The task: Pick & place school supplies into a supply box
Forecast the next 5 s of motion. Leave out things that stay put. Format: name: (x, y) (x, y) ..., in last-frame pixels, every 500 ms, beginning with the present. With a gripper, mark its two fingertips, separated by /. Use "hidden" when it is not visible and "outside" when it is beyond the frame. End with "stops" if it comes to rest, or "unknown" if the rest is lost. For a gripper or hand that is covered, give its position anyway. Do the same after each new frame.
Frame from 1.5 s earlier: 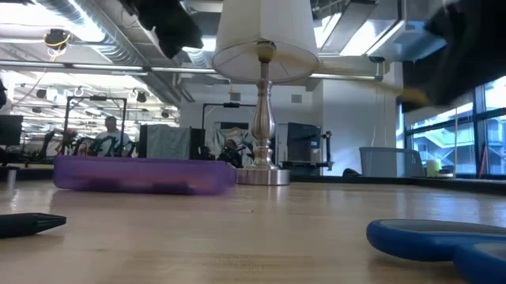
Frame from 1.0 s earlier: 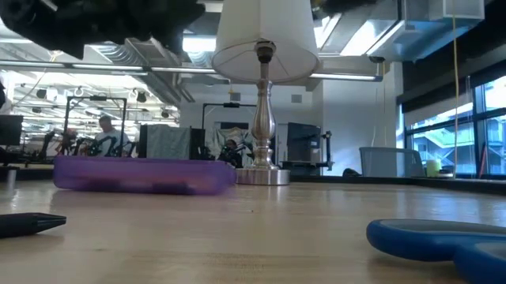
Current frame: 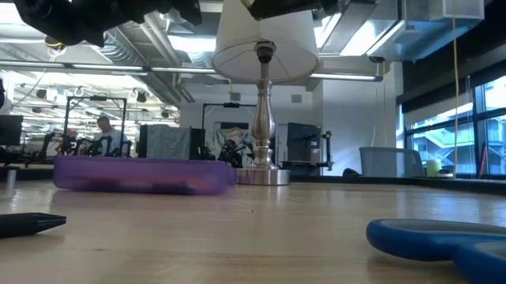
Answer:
yellow pencil: (246, 2) (220, 34) (195, 66) (176, 109) (162, 139) hidden hidden hidden hidden hidden hidden
robot's left gripper: outside outside (205, 78)/(204, 78) (169, 126)/(169, 126) (158, 155)/(157, 154) (154, 135)/(150, 132) (166, 65)/(163, 55) (158, 52)/(147, 27) outside outside outside
robot's right gripper: (251, 13)/(252, 15) (270, 27)/(273, 34) outside/(327, 2) outside/(330, 7) outside/(336, 15) (361, 10)/(354, 30) (367, 11)/(358, 31) (392, 27)/(362, 49) (373, 27)/(349, 51) outside/(335, 29) outside/(334, 31)

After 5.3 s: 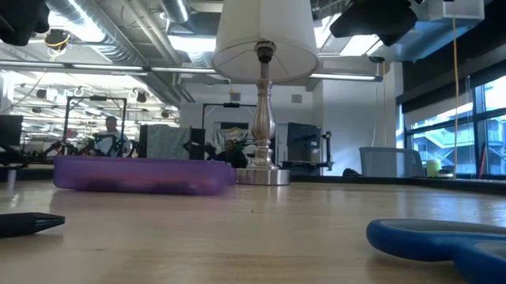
robot's left gripper: outside outside outside outside (139, 102)/(138, 102) (141, 158)/(140, 159) (155, 161)/(154, 162) (160, 168)/(160, 168) (148, 178)/(146, 179) (161, 141)/(159, 141) (206, 40)/(203, 33)
robot's right gripper: outside/(334, 31) outside/(334, 32) (351, 3)/(335, 34) (352, 2)/(335, 34) (350, 1)/(336, 35) (356, 0)/(341, 37) outside/(345, 36) outside/(347, 35) outside/(350, 34) outside/(346, 25) outside

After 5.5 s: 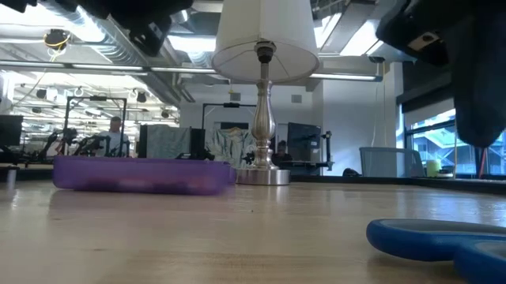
blue-handled scissors: (451, 246) (451, 246) (451, 246) (451, 246) (447, 247) (437, 241) (429, 233) (426, 225) (425, 217) (423, 208) (439, 127)
robot's right gripper: outside/(483, 144) outside outside outside/(488, 171) outside/(460, 238) (477, 249)/(417, 222) (446, 247)/(394, 217) outside/(420, 262) outside (432, 249)/(404, 235) (376, 39)/(365, 44)

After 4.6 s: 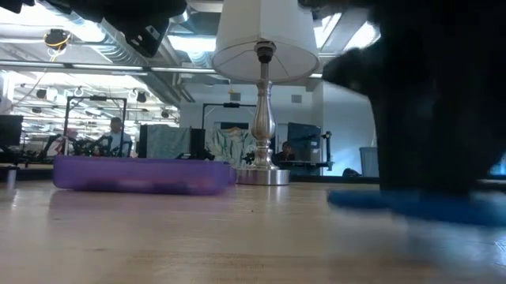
blue-handled scissors: (423, 207) (443, 107) (463, 8) hidden hidden hidden hidden hidden hidden (192, 93) (182, 112)
robot's left gripper: (185, 6)/outside (184, 5)/outside outside outside outside outside outside outside outside (206, 26)/(205, 24) (179, 115)/(179, 116)
robot's right gripper: (427, 219)/(401, 209) outside/(356, 2) outside outside outside outside outside outside outside outside outside

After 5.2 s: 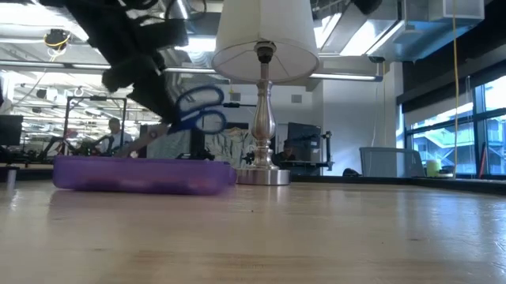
blue-handled scissors: (176, 125) (168, 159) hidden hidden hidden hidden hidden hidden hidden hidden hidden
purple plastic supply box: (145, 175) (145, 175) (142, 176) (138, 176) (134, 176) (130, 177) (122, 178) (107, 182) (92, 185) stops
robot's left gripper: (179, 120)/(179, 121) (173, 158)/(172, 160) (167, 170)/(165, 174) (168, 152)/(162, 159) (156, 130)/(152, 133) (141, 152)/(137, 155) (113, 169)/(105, 171) outside outside outside outside
robot's right gripper: outside outside outside/(304, 1) outside/(307, 3) (295, 11)/(295, 37) (290, 22)/(292, 46) (290, 19)/(292, 46) (269, 10)/(276, 39) (263, 16)/(271, 43) (261, 42)/(269, 63) (261, 48)/(267, 71)

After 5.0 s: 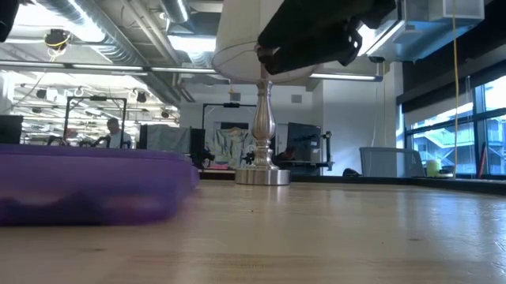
purple plastic supply box: (92, 185) (92, 185) (93, 185) (97, 186) (108, 190) (108, 190) (108, 190) (107, 190) (106, 189) (105, 188) (107, 179)
robot's right gripper: (261, 48)/(267, 71) (271, 63)/(276, 81) (272, 65)/(276, 81) (267, 57)/(272, 76) (284, 124)/(291, 123) (265, 147)/(274, 156) (261, 143)/(272, 154) (250, 181)/(262, 184) (219, 208)/(236, 207) (216, 201)/(229, 190) (212, 185)/(222, 167)

